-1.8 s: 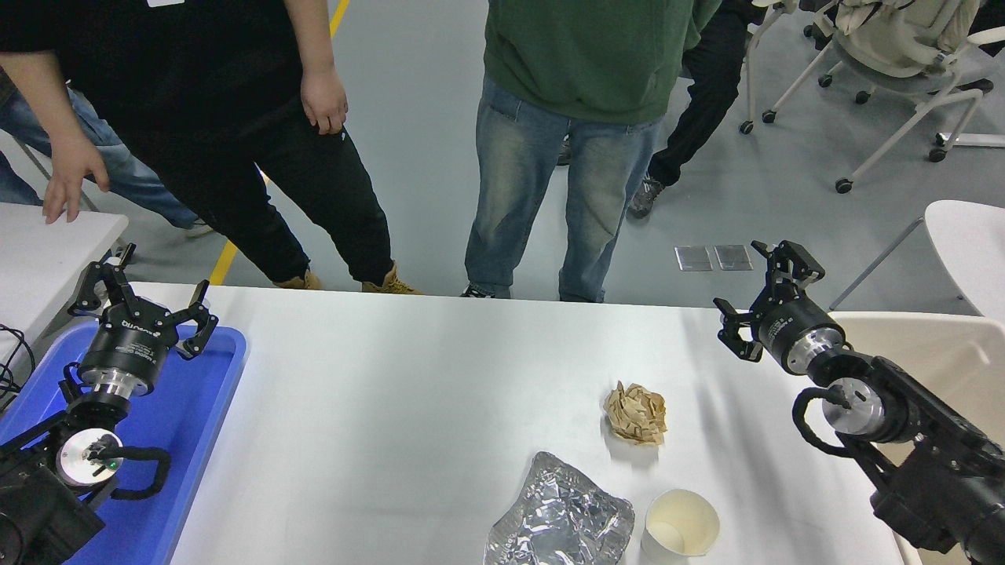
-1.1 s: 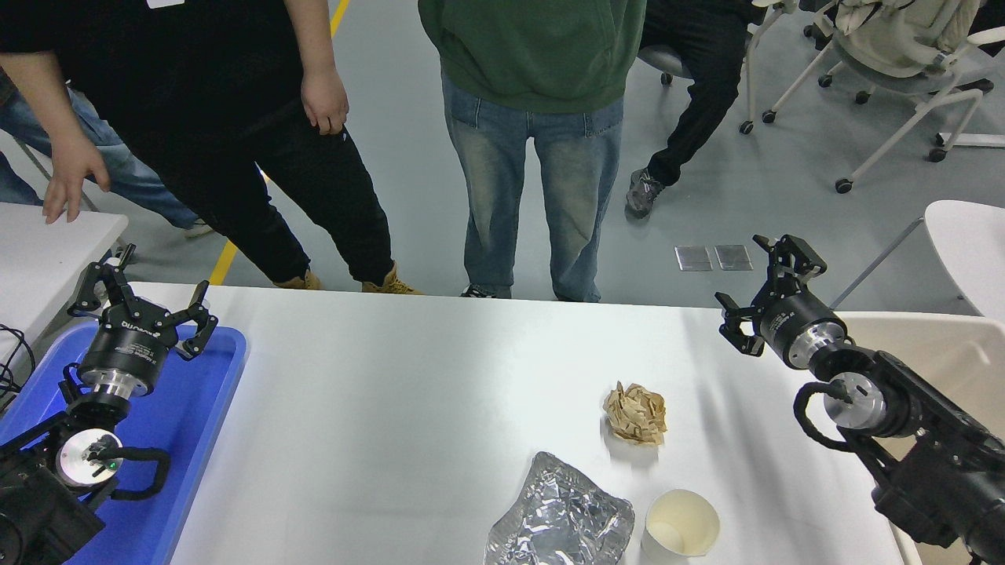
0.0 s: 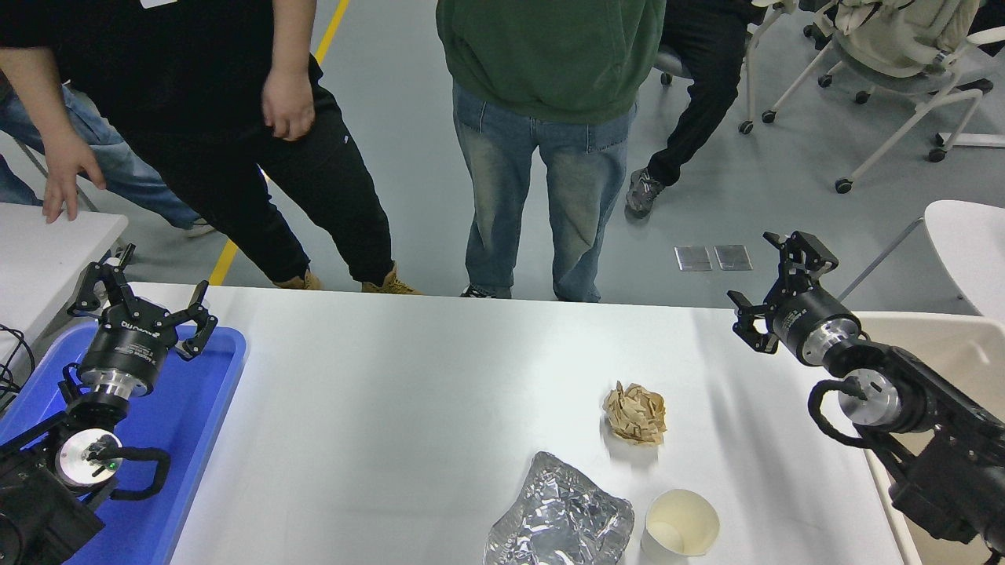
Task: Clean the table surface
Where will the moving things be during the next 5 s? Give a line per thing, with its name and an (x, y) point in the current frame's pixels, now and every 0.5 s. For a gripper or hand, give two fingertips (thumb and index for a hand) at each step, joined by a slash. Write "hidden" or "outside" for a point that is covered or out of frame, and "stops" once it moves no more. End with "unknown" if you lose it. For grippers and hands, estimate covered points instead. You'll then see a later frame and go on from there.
white paper cup: (678, 530) (678, 530) (678, 530) (678, 530) (678, 530) (678, 530) (678, 530) (678, 530) (678, 534) (682, 528) (711, 487)
left hand: (107, 188)/(72, 218) (83, 198)/(75, 214) (106, 194)/(99, 209) (117, 190)/(116, 205) (99, 182)/(112, 199) (155, 165)/(154, 188) outside (142, 175)/(143, 197) (129, 175)/(135, 194) (31, 199)/(36, 218) outside
right hand: (267, 122)/(283, 137) (25, 6)/(6, 17) (23, 8)/(7, 20) (28, 12)/(16, 26) (47, 19)/(38, 35) outside (50, 5)/(35, 9) outside outside (50, 3)/(35, 10) (49, 3)/(34, 12)
robot's right gripper: (770, 232)/(735, 286) (761, 237)/(731, 292) (757, 266)/(756, 323) (761, 417)/(801, 456) (781, 510)/(835, 550) (716, 513)/(764, 558) (684, 511)/(729, 555) (672, 519)/(715, 554) (675, 537)/(685, 543) (676, 532)/(676, 532) (709, 494)/(709, 494)

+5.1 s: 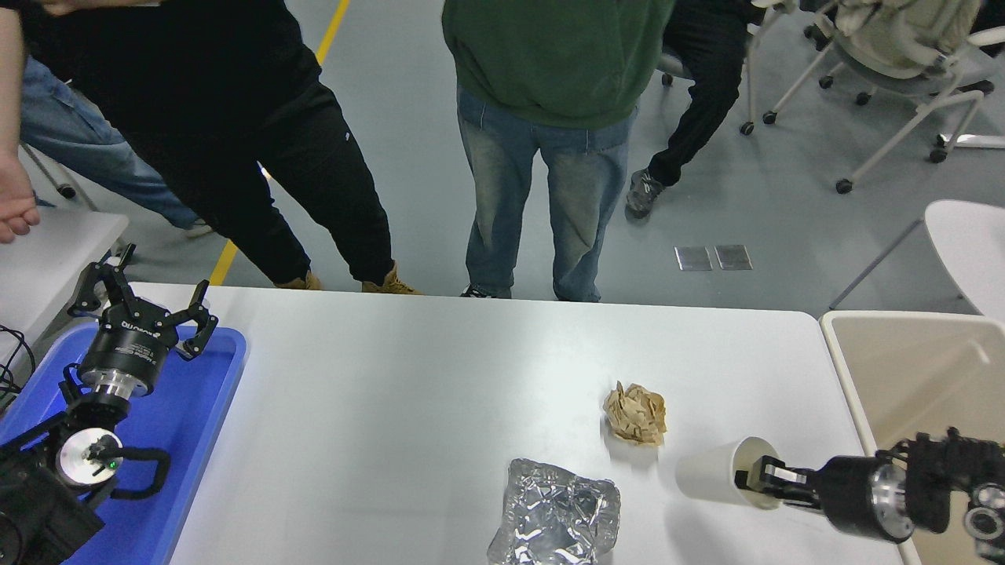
white paper cup: (729, 472) (867, 400) (974, 328) (990, 309) (1003, 298) hidden (985, 402) (942, 425) hidden hidden hidden
left hand: (31, 201)/(38, 221) (165, 170)/(170, 192) (148, 176)/(147, 199) (134, 167)/(137, 189) (133, 169)/(137, 190) (146, 170)/(145, 189) (140, 163)/(143, 181) (153, 171)/(152, 189) (165, 175)/(162, 191) stops
right hand: (53, 2)/(39, 8) outside (80, 60)/(99, 82) (229, 80)/(246, 95) (316, 107)/(336, 118) (293, 118)/(305, 135) (352, 97)/(355, 118) outside outside outside outside
robot's right gripper: (728, 478)/(728, 478) (864, 409)/(864, 409) outside outside outside outside outside (947, 408)/(996, 463) (973, 386)/outside (982, 327)/(1000, 386) (937, 261)/(920, 320)

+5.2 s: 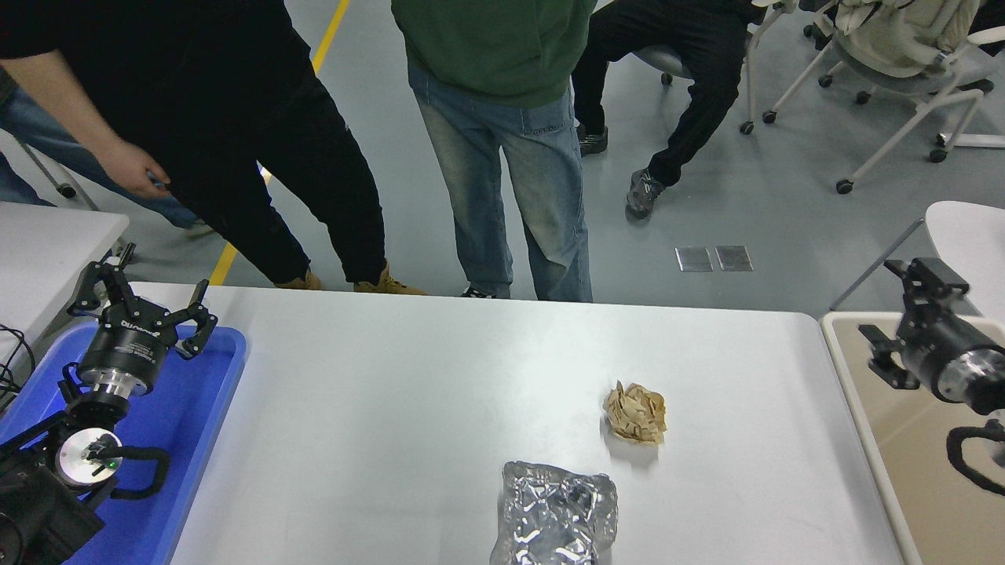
robot's right gripper: (897, 257)/(872, 316) (792, 262)/(745, 313) (780, 256)/(723, 303) (792, 270)/(733, 315) (772, 254)/(717, 300) (745, 275)/(727, 328) (724, 362)/(744, 399) (731, 513)/(769, 529) (688, 558)/outside (635, 556)/outside (601, 549)/(645, 561)

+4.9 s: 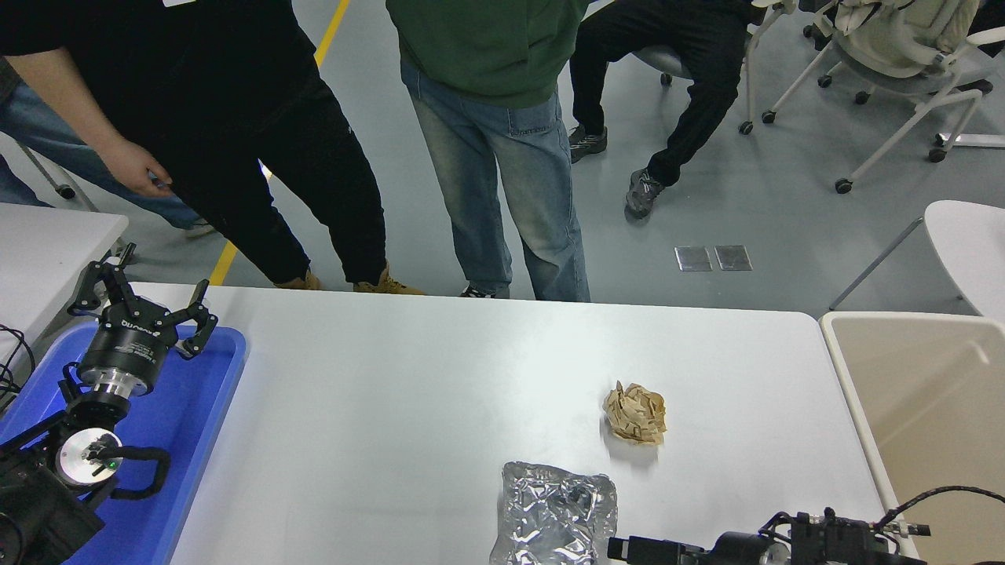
silver foil bag: (554, 529) (554, 529) (554, 529) (554, 529) (565, 530) (596, 525) (649, 510) (798, 463) (923, 374) (981, 240) hidden
robot's right gripper: (609, 547)/(653, 559) (577, 552)/(621, 561) (565, 552)/(610, 554) (555, 560)/(589, 558) (589, 547)/(589, 547) (610, 547)/(610, 547) (666, 525)/(666, 525) (786, 479)/(786, 479) (950, 382)/(950, 382) outside outside

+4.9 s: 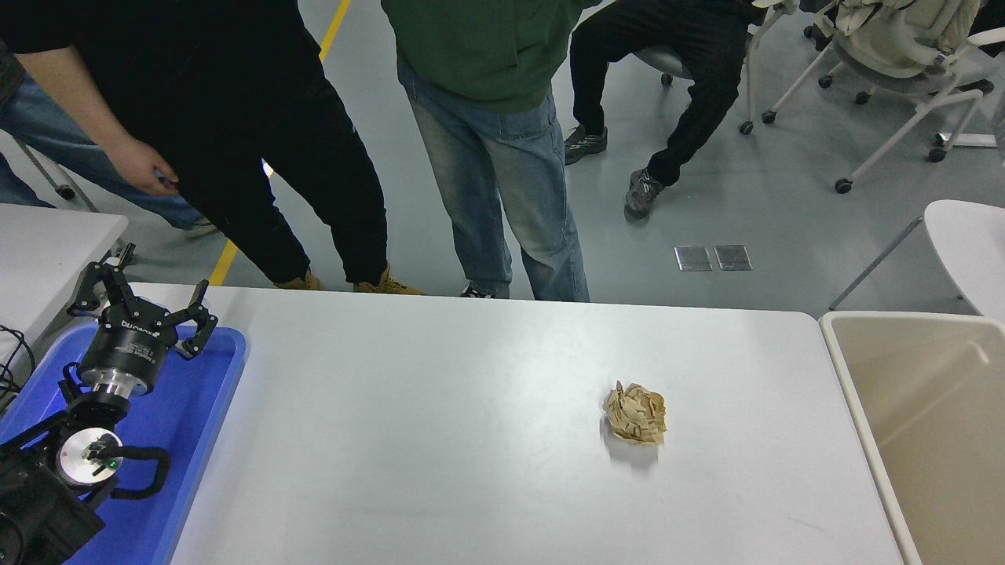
silver foil bag: hidden hidden hidden (1003, 321) (961, 392) (939, 405) hidden hidden hidden hidden hidden
left hand: (174, 177)/(176, 193) (170, 176)/(170, 191) (147, 165)/(149, 185) (135, 163)/(133, 182) (116, 166)/(115, 184) (101, 121)/(107, 140) (50, 29)/(75, 64) (62, 21)/(86, 52) (57, 31)/(83, 63) stops
right hand: outside outside outside outside outside (302, 54)/(316, 66) (279, 16)/(283, 37) (284, 20)/(289, 43) stops
robot's right gripper: outside outside outside outside outside (942, 409)/(998, 460) (949, 397)/(995, 452) (977, 337)/(1002, 397) (946, 293)/(931, 352) (844, 278)/(796, 326) (811, 282)/(757, 325)

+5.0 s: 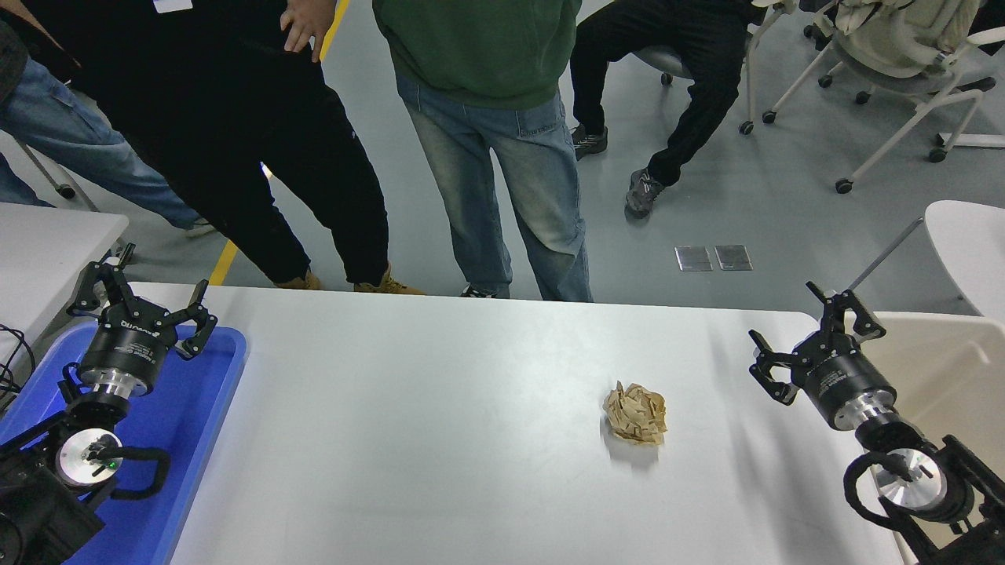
crumpled brown paper ball: (636, 414) (636, 414) (636, 414) (636, 414) (636, 414) (636, 414) (636, 412) (632, 411) (642, 401) (673, 364) (748, 305)
left hand: (50, 31)/(78, 64) (36, 24)/(58, 49) stops
robot's right gripper: (810, 282)/(756, 325) (786, 283)/(734, 328) (771, 288)/(726, 336) (686, 340)/(697, 384) (648, 392)/(688, 409) (609, 404)/(654, 405) (598, 411)/(644, 403) (590, 416)/(627, 400) (618, 400)/(618, 400) (641, 364)/(641, 364) (715, 300)/(715, 300)

